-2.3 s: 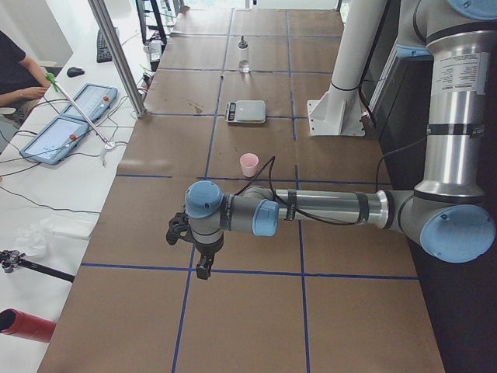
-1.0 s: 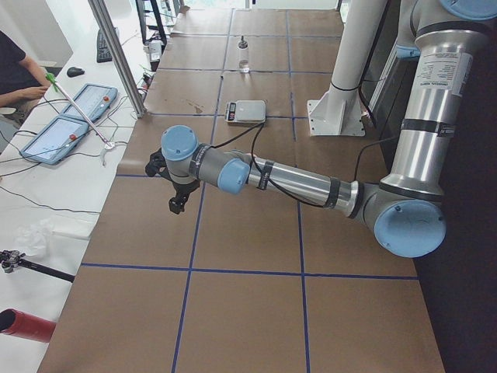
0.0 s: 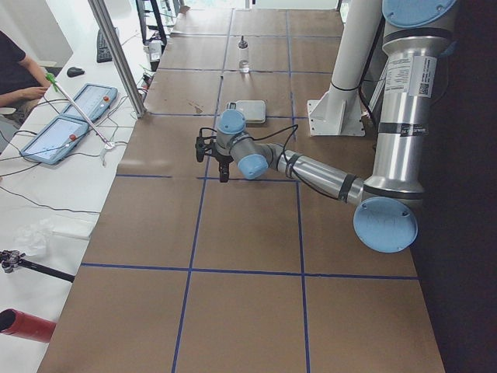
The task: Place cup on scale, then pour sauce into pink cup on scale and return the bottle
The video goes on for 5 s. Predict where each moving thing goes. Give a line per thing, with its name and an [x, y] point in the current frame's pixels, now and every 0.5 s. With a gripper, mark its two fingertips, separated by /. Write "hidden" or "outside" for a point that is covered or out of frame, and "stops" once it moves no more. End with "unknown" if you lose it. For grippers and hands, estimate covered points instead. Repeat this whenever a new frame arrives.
pink cup: hidden hidden [248, 165] [248, 165] [248, 165] [248, 163] [245, 150] [238, 127] [237, 114] [240, 105] [243, 96]
robot's left gripper: [222, 180]/[222, 160] [245, 170]/[241, 152] [252, 172]/[248, 154] [255, 179]/[251, 162] [254, 179]/[251, 165] [253, 174]/[252, 168] [251, 160]/[251, 160] [244, 142]/[244, 141] [242, 106]/[242, 105] [245, 97]/[244, 97] [247, 99]/[247, 99]
robot's right gripper: [256, 5]/[255, 0] [254, 4]/outside [253, 4]/outside [252, 3]/outside [251, 4]/outside [245, 7]/[243, 2] [243, 12]/[242, 7] [243, 22]/[244, 17] [245, 23]/[247, 18] [256, 21]/[257, 15] [260, 22]/[261, 16]

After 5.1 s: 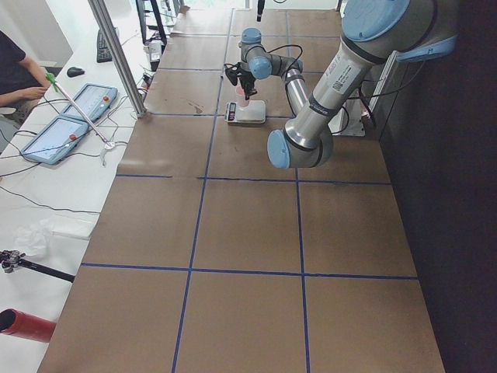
robot's left gripper: [248, 100]/[248, 99] [252, 101]/[252, 101] [253, 102]/[253, 102] [256, 105]/[251, 98] [259, 101]/[251, 89] [255, 96]/[248, 83] [247, 101]/[240, 87] [237, 106]/[232, 92] [232, 120]/[229, 106] [224, 133]/[225, 119] [217, 143]/[220, 130]
robot's right gripper: [261, 22]/[262, 17] [262, 26]/[264, 20] [264, 29]/[265, 22] [265, 31]/[266, 25] [264, 33]/[265, 26] [266, 40]/[266, 32] [264, 54]/[264, 46] [260, 59]/[259, 50] [257, 63]/[256, 53] [248, 63]/[249, 52] [243, 62]/[244, 51]

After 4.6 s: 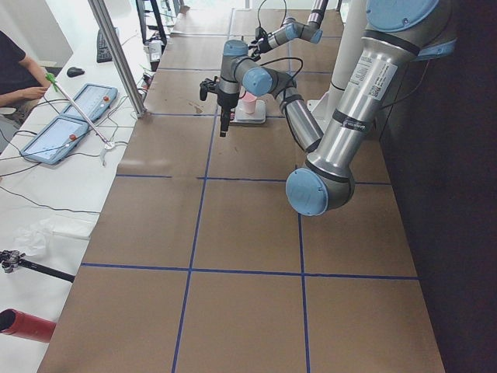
clear glass sauce bottle: hidden hidden hidden [237, 47] [236, 46] [235, 45] [238, 50] [242, 55] [244, 60] [245, 64] [243, 65]
robot's left gripper: [222, 137]/[224, 124] [216, 144]/[219, 130] [214, 142]/[218, 128] [206, 141]/[210, 127] [193, 168]/[207, 155] [182, 222]/[203, 205] [189, 247]/[206, 226] [194, 252]/[209, 230] [193, 258]/[206, 235] [196, 263]/[209, 239] [195, 262]/[209, 239]
robot's right gripper: [246, 62]/[247, 51] [242, 63]/[243, 52] [238, 62]/[238, 54] [235, 55]/[233, 47] [233, 54]/[229, 45] [233, 56]/[228, 46] [235, 57]/[230, 46] [242, 65]/[237, 53] [245, 69]/[240, 58] [243, 71]/[239, 61] [239, 73]/[235, 63]

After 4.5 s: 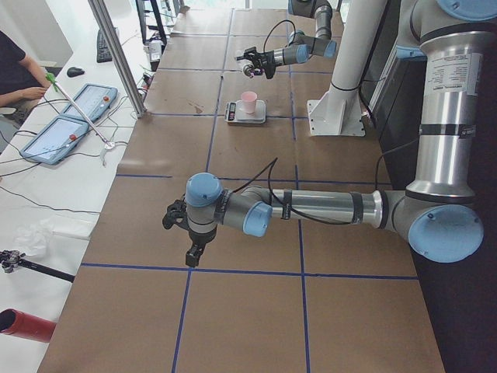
clear glass sauce bottle: [245, 64] [243, 65] [240, 65] [238, 65] [238, 65] [239, 65] [240, 66] [241, 63] [241, 59] [241, 55] [240, 54]
robot's left gripper: [196, 263]/[209, 239] [195, 262]/[209, 239] [195, 261]/[209, 238] [195, 261]/[208, 238] [195, 261]/[208, 237] [194, 258]/[207, 235] [194, 258]/[207, 234] [194, 257]/[207, 234] [193, 255]/[206, 233] [190, 250]/[204, 227] [189, 244]/[203, 222]

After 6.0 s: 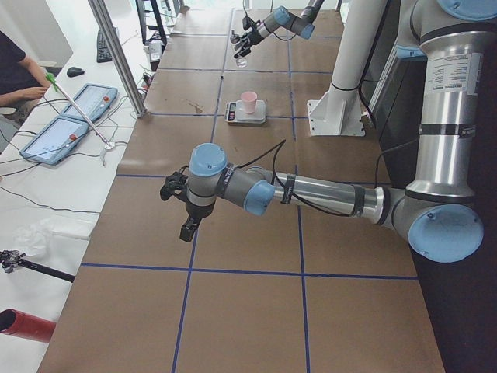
robot's right gripper: [237, 58]/[236, 51] [235, 59]/[235, 53] [235, 61]/[235, 55] [235, 62]/[235, 56] [236, 63]/[236, 57] [236, 64]/[236, 58] [237, 65]/[237, 57] [239, 65]/[238, 56] [243, 65]/[242, 56] [251, 62]/[250, 53] [267, 58]/[265, 50]

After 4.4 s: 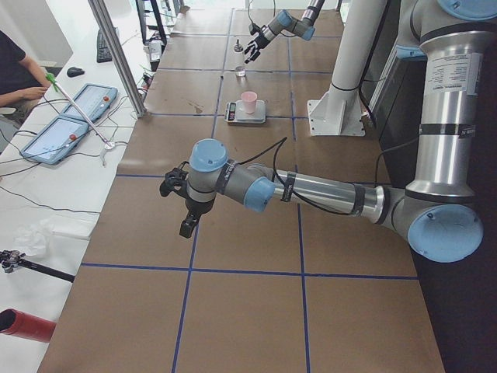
robot's left gripper: [188, 235]/[202, 213] [188, 234]/[201, 212] [188, 232]/[201, 210] [188, 231]/[202, 209] [188, 231]/[202, 209] [193, 244]/[207, 221] [210, 278]/[224, 252] [218, 291]/[229, 264] [219, 283]/[228, 255] [216, 279]/[226, 251] [215, 277]/[221, 249]
robot's right gripper: [248, 63]/[247, 55] [263, 58]/[261, 50] [271, 48]/[270, 41] [267, 36]/[268, 30] [262, 20]/[261, 15] [255, 9]/[252, 4] [257, 6]/[255, 1] [257, 8]/[255, 2] [249, 9]/[249, 3] stops

